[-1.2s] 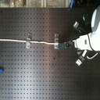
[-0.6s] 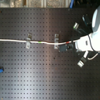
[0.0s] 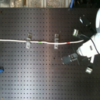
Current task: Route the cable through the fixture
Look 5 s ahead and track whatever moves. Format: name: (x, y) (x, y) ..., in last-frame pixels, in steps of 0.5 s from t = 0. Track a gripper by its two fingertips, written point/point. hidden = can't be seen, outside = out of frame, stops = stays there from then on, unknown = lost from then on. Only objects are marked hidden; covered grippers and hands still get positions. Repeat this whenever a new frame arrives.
white cable with green and red marks: (50, 43) (50, 43) (50, 44) (49, 44) (49, 45) (49, 45) (49, 46) (49, 46) (48, 45) (48, 44) (48, 44)
robot's right gripper: (88, 45)/(89, 44) (88, 44)/(89, 44) (83, 43)/(84, 42) (80, 43)/(81, 42) (79, 43)/(79, 42) (78, 41)/(78, 40) (76, 40)/(77, 39) (77, 43)/(77, 42) (77, 43)/(77, 42) (77, 41)/(77, 40) (77, 43)/(78, 42)

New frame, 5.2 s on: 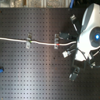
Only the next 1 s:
robot's right gripper: (77, 44)/(77, 43) (76, 45)/(76, 44) (75, 45)/(75, 44)

